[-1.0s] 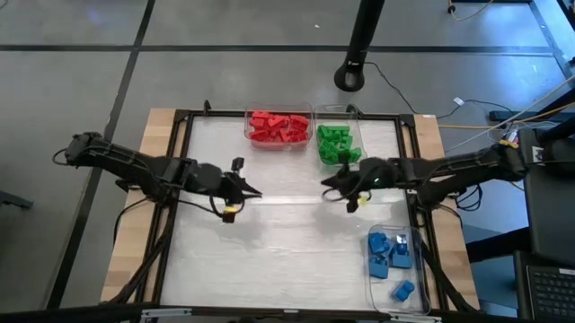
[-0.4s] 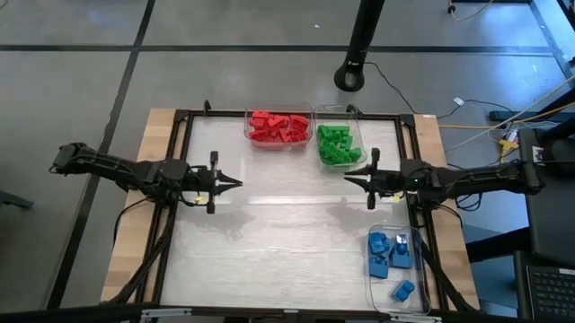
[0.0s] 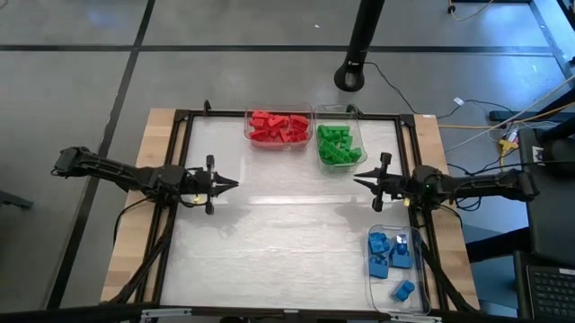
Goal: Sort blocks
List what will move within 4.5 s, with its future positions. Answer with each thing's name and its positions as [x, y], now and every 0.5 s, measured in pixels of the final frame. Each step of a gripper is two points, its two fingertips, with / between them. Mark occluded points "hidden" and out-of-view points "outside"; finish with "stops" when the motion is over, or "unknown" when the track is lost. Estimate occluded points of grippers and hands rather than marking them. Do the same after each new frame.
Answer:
robot's left gripper: [239, 184]/[239, 185] [230, 184]/[230, 185] [227, 178]/[227, 179] stops

